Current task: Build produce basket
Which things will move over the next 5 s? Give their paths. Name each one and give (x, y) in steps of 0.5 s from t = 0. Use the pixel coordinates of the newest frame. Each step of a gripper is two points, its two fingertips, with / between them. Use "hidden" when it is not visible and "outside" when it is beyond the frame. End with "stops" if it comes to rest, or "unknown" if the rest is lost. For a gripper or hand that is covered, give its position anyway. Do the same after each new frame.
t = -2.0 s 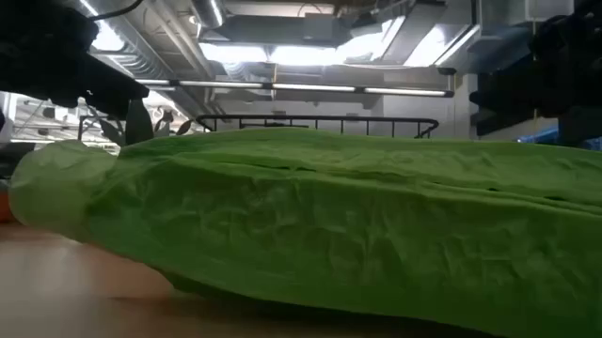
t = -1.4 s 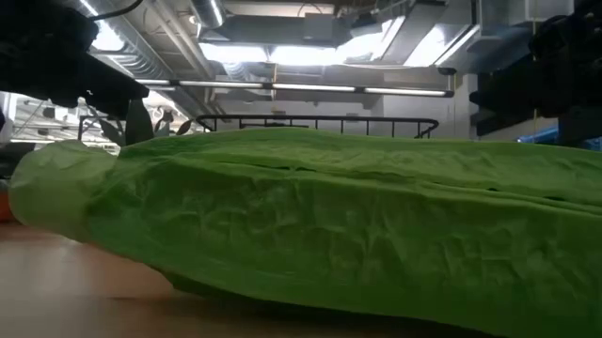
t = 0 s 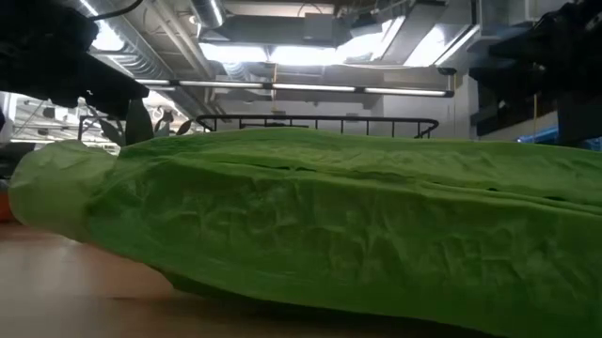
robot's left gripper: (144, 90)/(124, 81) (144, 90)/(124, 82) (149, 36)/(131, 17) (158, 33)/(148, 15) (153, 79)/(152, 72) (149, 145)/(149, 149) (156, 172)/(156, 175) (146, 198)/(146, 202) (142, 200)/(143, 201) (138, 170)/(139, 170) (216, 70)/(217, 70)
robot's right gripper: (479, 56)/(464, 75) (479, 54)/(464, 76) (482, 35)/(466, 58) (472, 45)/(460, 65) (459, 60)/(455, 79) (459, 63)/(455, 80) (458, 67)/(454, 84) (457, 72)/(454, 89) stops

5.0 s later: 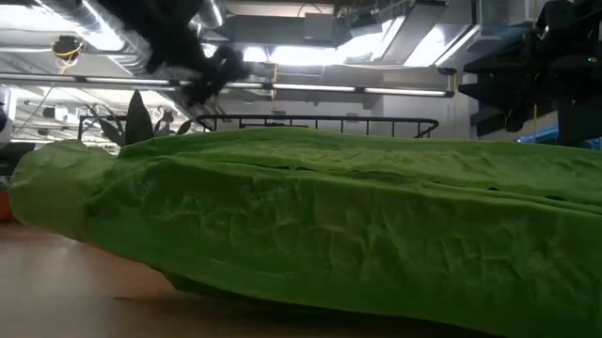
dark grape bunch: (216, 75) (279, 93) (291, 128) (296, 121) (296, 121) hidden hidden hidden hidden hidden hidden
robot's left gripper: (216, 70)/(217, 70) (272, 96)/(272, 96) (277, 131)/(279, 130) (282, 123)/(286, 121) (281, 124)/(286, 121) (273, 129)/(282, 126) (273, 130)/(282, 126) (236, 95)/(242, 87) (113, 130)/(119, 125) (65, 138)/(79, 138) (35, 156)/(49, 160)

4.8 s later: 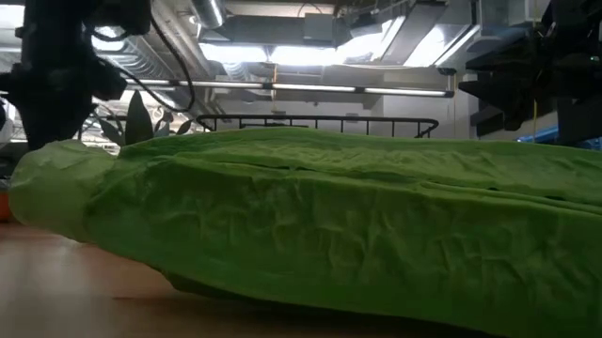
orange fruit cluster: (13, 202) (13, 202) (13, 202) (12, 202) (11, 203) (11, 203) (11, 203) hidden hidden hidden (192, 130)
robot's left gripper: (40, 151)/(55, 154) (42, 164)/(55, 170) (25, 165)/(36, 172) (4, 158)/(16, 167) (4, 159)/(18, 168) (7, 161)/(14, 166) (16, 164)/(16, 164) (56, 166)/(56, 166) (115, 155)/(115, 155) (144, 136)/(144, 136) (160, 123)/(160, 123)

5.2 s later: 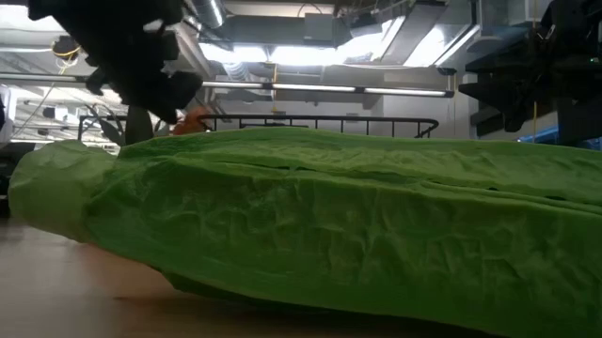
orange fruit cluster: (192, 130) (225, 121) (258, 112) (285, 105) hidden hidden hidden hidden hidden hidden hidden
robot's left gripper: (177, 117)/(177, 117) (218, 92)/(218, 92) (251, 89)/(251, 89) (256, 96)/(256, 96) (256, 97)/(257, 96) (255, 90)/(255, 89) (224, 16)/(222, 13) (206, 40)/(205, 39) (199, 26)/(199, 25) stops
robot's right gripper: (458, 72)/(454, 90) (458, 72)/(454, 90) (458, 72)/(454, 90) (458, 72)/(454, 90) (458, 72)/(454, 90) (458, 72)/(454, 90) (458, 72)/(454, 90) (458, 72)/(454, 90) (456, 75)/(454, 91) (453, 66)/(460, 77) (432, 111)/(439, 111)

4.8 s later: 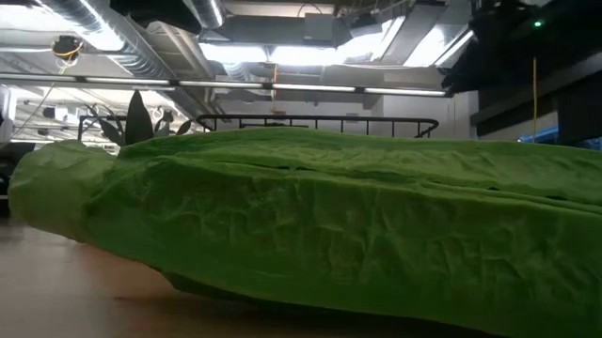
pink dragon fruit: hidden hidden hidden hidden hidden hidden hidden (458, 152) (425, 102) (385, 82) (368, 78)
robot's left gripper: (199, 26)/(199, 25) (198, 28)/(197, 28) (197, 29)/(197, 28) (193, 38)/(192, 37) stops
robot's right gripper: (436, 90)/(444, 94) (438, 137)/(437, 131) (436, 170)/(428, 162) (439, 184)/(428, 176) (438, 198)/(426, 188) (434, 194)/(430, 191) (458, 188)/(458, 188) (432, 114)/(432, 114) (402, 59)/(402, 59) (354, 34)/(354, 34) (351, 32)/(351, 32)

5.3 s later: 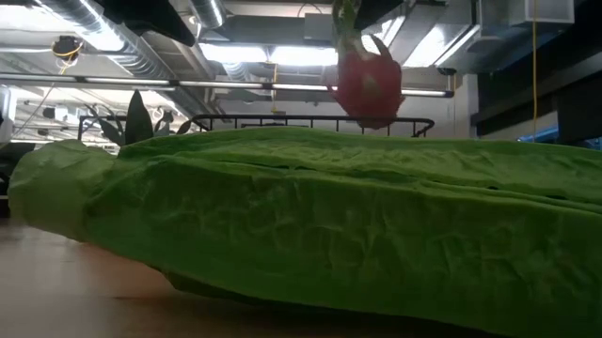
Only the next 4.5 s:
robot's right gripper: (351, 32)/(351, 32) (348, 29)/(349, 30) (412, 65)/(413, 65) (495, 80)/(491, 81) outside outside outside outside outside (596, 250)/outside

